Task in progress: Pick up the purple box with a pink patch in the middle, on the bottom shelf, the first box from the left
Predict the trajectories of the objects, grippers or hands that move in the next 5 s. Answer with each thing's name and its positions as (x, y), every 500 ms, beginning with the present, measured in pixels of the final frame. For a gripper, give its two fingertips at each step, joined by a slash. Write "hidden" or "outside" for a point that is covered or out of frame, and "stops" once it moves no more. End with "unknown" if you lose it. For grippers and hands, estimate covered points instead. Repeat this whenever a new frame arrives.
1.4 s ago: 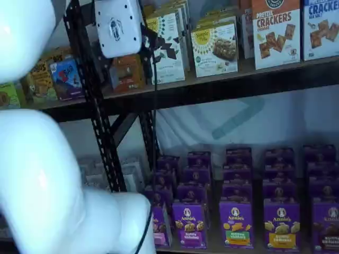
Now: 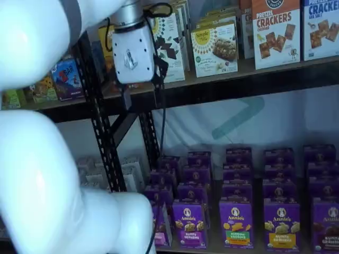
gripper: (130, 105)/(158, 104) (140, 125)/(167, 123) (142, 149)/(168, 148) (143, 169)/(168, 169) (147, 185)/(170, 185) (149, 192)/(171, 193) (150, 198)/(171, 197) (149, 199)/(169, 199) (149, 196)/(168, 196) stops

